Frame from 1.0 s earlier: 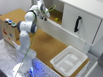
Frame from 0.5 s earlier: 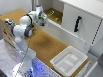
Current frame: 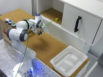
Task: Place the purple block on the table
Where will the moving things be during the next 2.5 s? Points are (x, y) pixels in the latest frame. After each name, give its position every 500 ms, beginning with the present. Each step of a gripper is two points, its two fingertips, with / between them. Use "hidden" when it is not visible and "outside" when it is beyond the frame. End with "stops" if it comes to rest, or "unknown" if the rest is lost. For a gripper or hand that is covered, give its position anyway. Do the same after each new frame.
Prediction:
purple block: (41, 33) (42, 37) (42, 38) stops
gripper: (43, 32)/(41, 30) (44, 36)/(43, 34) (44, 37)/(43, 36) (45, 38)/(42, 35) (46, 34)/(42, 31) (47, 27)/(43, 25)

